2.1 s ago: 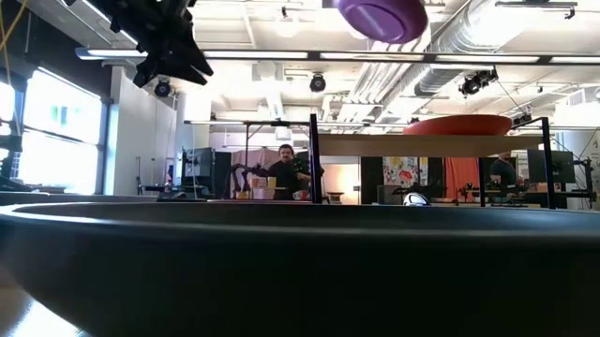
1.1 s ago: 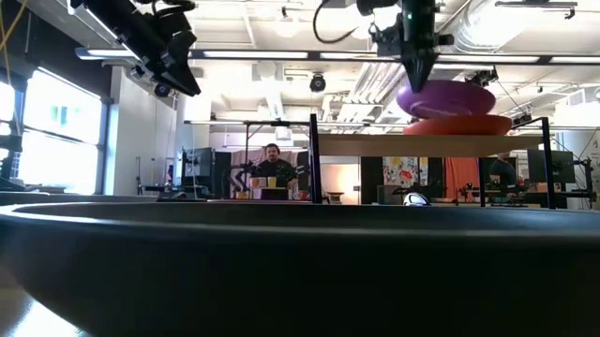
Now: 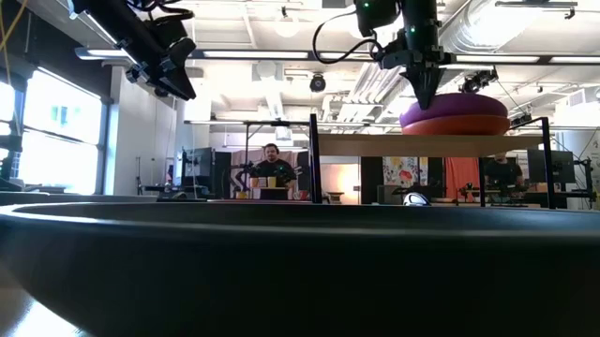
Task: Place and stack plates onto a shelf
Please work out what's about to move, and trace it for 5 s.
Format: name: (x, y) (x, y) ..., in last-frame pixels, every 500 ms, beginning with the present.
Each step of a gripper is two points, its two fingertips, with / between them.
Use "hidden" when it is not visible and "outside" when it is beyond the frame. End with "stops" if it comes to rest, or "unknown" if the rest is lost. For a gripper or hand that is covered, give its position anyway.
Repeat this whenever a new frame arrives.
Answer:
robot's left gripper: (191, 98)/(195, 97) (190, 98)/(195, 97) (190, 98)/(195, 97) (190, 98)/(195, 97) (184, 105)/(189, 104) (177, 79)/(182, 77) (173, 85)/(177, 82) (155, 145)/(159, 144) (167, 174)/(171, 173) (178, 191)/(181, 191) (169, 207)/(173, 209)
robot's right gripper: (426, 110)/(426, 110) (427, 110)/(427, 110) (428, 109)/(432, 107) (425, 109)/(431, 108) (410, 103)/(417, 105) (360, 41)/(367, 46) (348, 27)/(355, 33) (349, 27)/(355, 33) (347, 32)/(353, 38) stops

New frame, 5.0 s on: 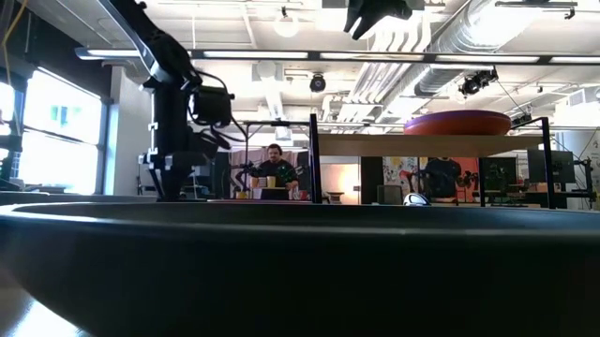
black plate: hidden hidden hidden (156, 173) (195, 113) (242, 79) (267, 66) (287, 62) (293, 54) (296, 54) (302, 57)
robot's left gripper: (169, 207)/(173, 209) (168, 211)/(170, 212) (157, 208)/(157, 208) (160, 164)/(160, 164) (183, 106)/(183, 106) (209, 82)/(209, 82) (229, 76)/(229, 76) (251, 76)/(251, 76) (259, 70)/(259, 70) (261, 71)/(261, 72) (267, 68)/(265, 74)
robot's right gripper: (348, 34)/(354, 39) (348, 34)/(354, 39) (348, 33)/(355, 39) (348, 33)/(354, 39) (347, 36)/(354, 41) (343, 42)/(351, 46) (327, 31)/(335, 37) (328, 38)/(336, 44) (326, 53)/(334, 57) stops

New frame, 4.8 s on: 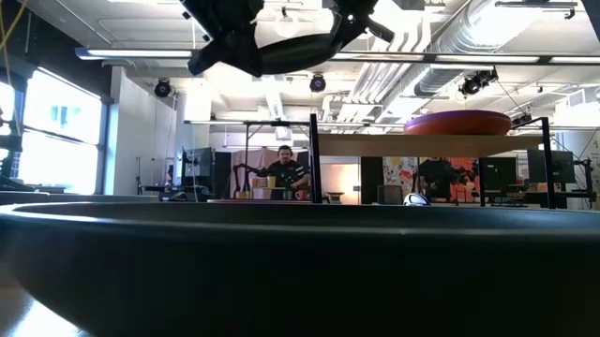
black plate: (298, 53) (308, 61) (344, 62) (394, 59) (423, 69) (440, 87) (453, 102) (454, 106) stops
robot's left gripper: (265, 70)/(263, 73) (262, 66)/(262, 71) (258, 44)/(261, 49) (249, 40)/(252, 45) stops
robot's right gripper: (329, 54)/(329, 54) (336, 57)/(336, 57) (377, 57)/(377, 57) (426, 44)/(426, 44) (466, 52)/(466, 52) (501, 71)/(501, 71) (491, 101)/(491, 101) (488, 108)/(488, 108) (490, 112)/(490, 112) (493, 114)/(493, 114) (485, 109)/(495, 116)

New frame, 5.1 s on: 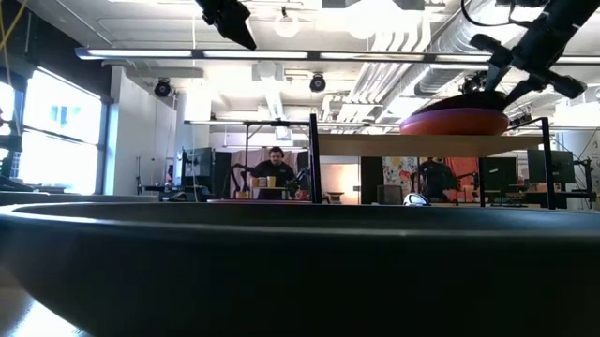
robot's left gripper: (252, 44)/(255, 48) (252, 44)/(255, 48) (252, 44)/(255, 48) (240, 74)/(243, 75) (228, 114)/(230, 114) (197, 132)/(203, 130) (181, 136)/(189, 132) (176, 132)/(186, 129) (167, 126)/(177, 122) (156, 129)/(170, 126) (136, 164)/(152, 164)
robot's right gripper: (483, 105)/(493, 112) (490, 92)/(502, 99) (489, 93)/(501, 100) (437, 27)/(441, 39) outside outside outside outside/(432, 2) outside/(433, 12) (437, 14)/(440, 28) (439, 16)/(441, 30)

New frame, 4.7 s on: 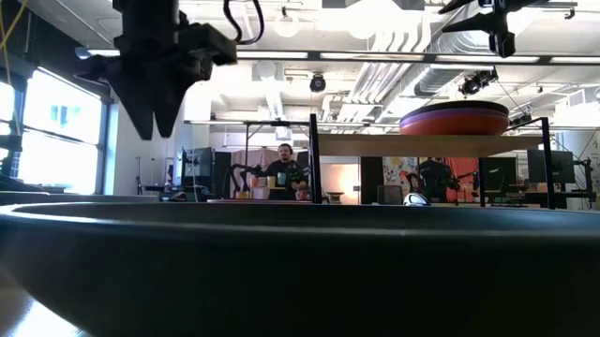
blue-gray plate: (86, 211) (86, 211) (86, 211) (86, 211) (86, 211) (99, 194) (131, 153) (178, 120) (235, 92) (292, 64) (325, 48)
robot's left gripper: (150, 141)/(165, 139) (130, 180)/(145, 183) (119, 205)/(133, 211) (123, 206)/(138, 211) (111, 220)/(124, 226) (111, 219)/(112, 219) (126, 153)/(126, 153) (186, 96)/(186, 96) (236, 64)/(236, 64) (266, 52)/(266, 52) (277, 49)/(277, 49)
robot's right gripper: (438, 15)/(441, 29) (439, 16)/(441, 30) (439, 14)/(441, 28) (439, 14)/(441, 28) (439, 14)/(441, 28) (439, 13)/(441, 27) (438, 12)/(440, 26) (425, 5)/(427, 25) (399, 23)/(403, 42) (384, 42)/(389, 61) (377, 41)/(383, 59)

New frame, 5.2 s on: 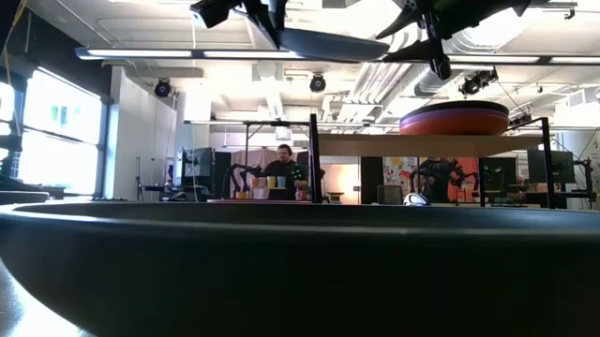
blue-gray plate: (332, 45) (339, 40) (344, 43) (353, 43) (359, 33) (390, 27) (433, 69) (447, 88) (460, 106) (457, 107) (453, 109)
robot's left gripper: (281, 46)/(281, 47) (290, 43)/(289, 43) (294, 44)/(292, 46) (305, 38)/(305, 44) (306, 33)/(311, 36) (281, 35)/(289, 37) (225, 27)/(232, 30) (191, 20)/(197, 23) (189, 20)/(195, 23) (186, 25)/(191, 28) (183, 28)/(188, 31)
robot's right gripper: (376, 40)/(382, 58) (377, 47)/(381, 58) (379, 54)/(379, 54) (382, 60)/(382, 60) (388, 60)/(388, 61) (423, 52)/(423, 52) (470, 81)/(470, 81) (482, 104)/(482, 104) (505, 112)/(505, 112) (505, 114)/(505, 114) (501, 118)/(501, 118)

